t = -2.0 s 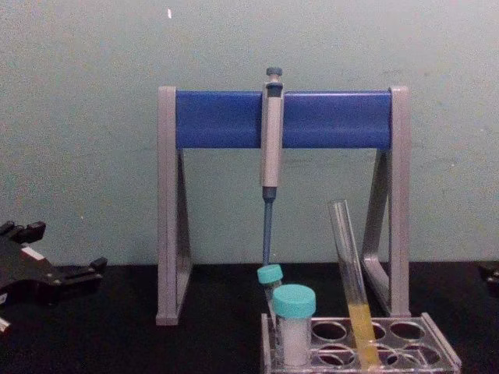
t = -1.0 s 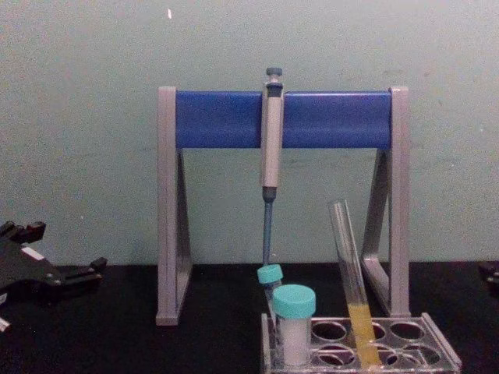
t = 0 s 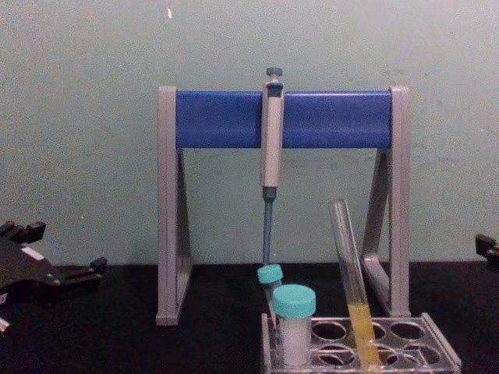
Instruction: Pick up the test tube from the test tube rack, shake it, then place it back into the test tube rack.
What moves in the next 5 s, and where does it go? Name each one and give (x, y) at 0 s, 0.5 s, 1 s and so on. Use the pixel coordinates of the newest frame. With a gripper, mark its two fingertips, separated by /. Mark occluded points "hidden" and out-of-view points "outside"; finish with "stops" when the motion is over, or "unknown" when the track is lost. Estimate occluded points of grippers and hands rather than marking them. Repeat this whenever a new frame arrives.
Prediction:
robot's right gripper: (481, 242)/outside (445, 224)/(497, 190) (373, 246)/(417, 209) (338, 249)/(379, 216) (327, 251)/(367, 221) (327, 255)/(365, 227) (326, 258)/(363, 231) (323, 259)/(360, 233) (323, 259)/(361, 232) (328, 254)/(354, 236) (340, 247)/(348, 241)

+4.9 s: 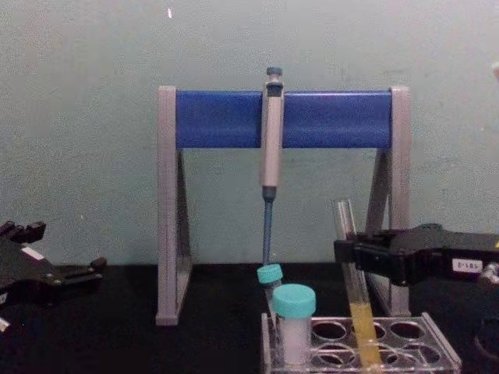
glass test tube with yellow liquid: (358, 290) (358, 289) (359, 284) (372, 244) (385, 204) (388, 182) (377, 184) (404, 197) (419, 203) (399, 198) (380, 192)
robot's right gripper: (338, 248)/(349, 241) (340, 248)/(348, 242) (342, 241)/(351, 235) (355, 200)/(364, 195) (376, 137)/(385, 133) (387, 134)/(397, 131) (370, 128)/(379, 125) (393, 156)/(401, 151) (418, 145)/(427, 140) (382, 135)/(391, 131) (356, 128)/(364, 124)

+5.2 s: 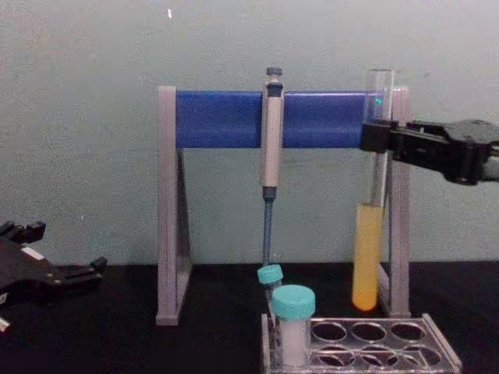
glass test tube with yellow liquid: (372, 190) (416, 195) (415, 175) (383, 170) (376, 170) (444, 179) (425, 161) (399, 165) (389, 188) (381, 213) (372, 238)
robot's right gripper: (364, 132)/(371, 127) (412, 140)/(419, 135) (407, 125)/(415, 120) (367, 119)/(376, 115) (368, 111)/(375, 107) (434, 125)/(442, 120) (418, 105)/(428, 101) (391, 113)/(400, 110) (385, 135)/(393, 132) (373, 165)/(381, 160) (364, 187)/(372, 182)

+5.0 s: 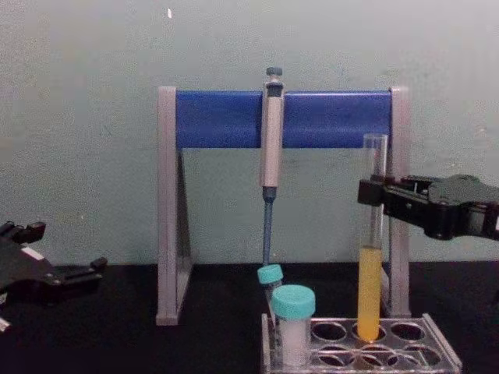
glass test tube with yellow liquid: (372, 238) (371, 247) (369, 256) (368, 266) (367, 278) (366, 289) (366, 292) (359, 291) stops
robot's right gripper: (364, 187)/(372, 182) (361, 198)/(370, 193) (360, 208)/(369, 202) (359, 217)/(367, 211) (356, 230)/(364, 224) (355, 247)/(363, 241) (354, 250)/(362, 244) (353, 253)/(363, 244) (342, 259)/(369, 237) (340, 262)/(374, 235) (382, 181)/(428, 158)

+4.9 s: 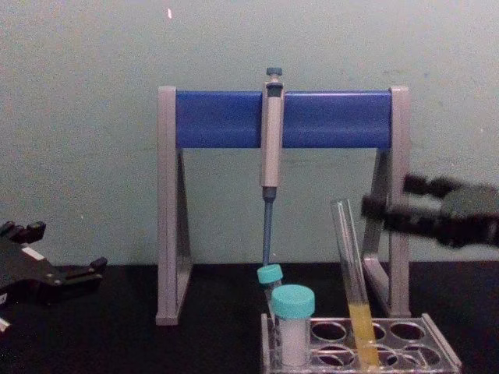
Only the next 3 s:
robot's right gripper: (362, 210)/(402, 185) (443, 194)/outside (452, 273)/outside stops

